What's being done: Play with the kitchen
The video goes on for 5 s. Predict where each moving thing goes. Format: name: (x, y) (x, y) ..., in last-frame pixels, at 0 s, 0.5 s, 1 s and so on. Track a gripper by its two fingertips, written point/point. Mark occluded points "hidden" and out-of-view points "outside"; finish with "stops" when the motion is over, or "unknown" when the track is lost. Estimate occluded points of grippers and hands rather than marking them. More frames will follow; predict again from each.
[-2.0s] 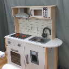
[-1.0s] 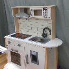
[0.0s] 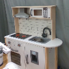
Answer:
gripper: (6, 44)/(10, 47) (9, 44)/(13, 48) (11, 44)/(15, 48) (13, 43)/(17, 48) (15, 43)/(18, 48) (15, 43)/(19, 48) (17, 43)/(20, 48) (17, 43)/(20, 48) (19, 45)/(19, 45) stops

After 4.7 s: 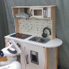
gripper: (19, 45)/(19, 45) (19, 45)/(19, 45) (19, 46)/(19, 46) (19, 46)/(19, 46) (19, 46)/(19, 46) (19, 46)/(19, 46) (17, 45)/(22, 46) (15, 45)/(19, 47) (14, 45)/(18, 47) (12, 46)/(17, 49) (11, 47)/(15, 50)

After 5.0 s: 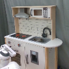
gripper: (11, 47)/(15, 50) (10, 46)/(14, 51) (10, 46)/(13, 51) (10, 47)/(13, 53) (11, 48)/(13, 54) (13, 48)/(15, 53) (14, 47)/(15, 53) (15, 47)/(15, 53) (17, 48)/(16, 54) (17, 50)/(17, 52) (16, 51)/(16, 51)

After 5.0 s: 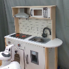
white oven door with window and gray handle: (16, 59) (14, 59) (13, 60) (12, 60) (12, 60) (11, 61) (10, 61) (9, 61) stops
gripper: (16, 51)/(16, 51) (15, 52)/(15, 52) (13, 52)/(13, 52) (12, 53)/(12, 53) (11, 53)/(11, 53) (10, 53)/(10, 53) (8, 53)/(8, 53) (7, 53)/(7, 53) (6, 51)/(7, 57) (3, 50)/(5, 55) outside/(2, 51)

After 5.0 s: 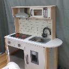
gripper: outside/(2, 51) outside/(0, 48) outside outside outside outside outside outside/(0, 33) outside/(2, 34) (1, 30)/(4, 35) (3, 31)/(5, 36)

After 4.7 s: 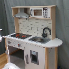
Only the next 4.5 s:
gripper: (2, 30)/(4, 36) (4, 31)/(5, 36) (6, 33)/(7, 38) (7, 35)/(8, 40) (9, 39)/(9, 43) (11, 42)/(11, 46) (12, 44)/(12, 48) (13, 46)/(13, 49) (14, 48)/(14, 51) (16, 49)/(16, 53)

